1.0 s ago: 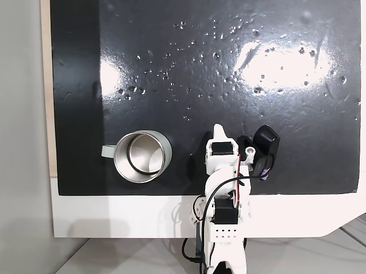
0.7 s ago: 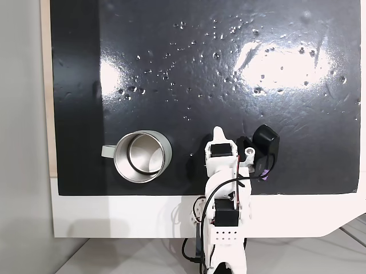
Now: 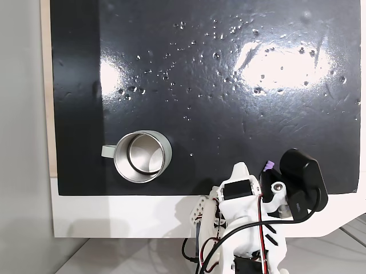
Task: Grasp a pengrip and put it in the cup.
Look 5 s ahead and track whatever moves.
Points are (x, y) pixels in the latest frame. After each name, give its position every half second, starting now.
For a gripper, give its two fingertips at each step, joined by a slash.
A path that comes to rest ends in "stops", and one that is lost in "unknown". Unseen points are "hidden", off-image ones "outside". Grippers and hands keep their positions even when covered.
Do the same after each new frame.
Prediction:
gripper: (245, 163)/(245, 163) (268, 167)/(264, 159) (272, 182)/(255, 165) (276, 183)/(256, 172) (276, 177)/(257, 167) (274, 176)/(257, 168) (275, 180)/(273, 179) (275, 173)/(274, 172) (250, 130)/(250, 129) (175, 138)/(174, 138) (141, 154)/(140, 153)

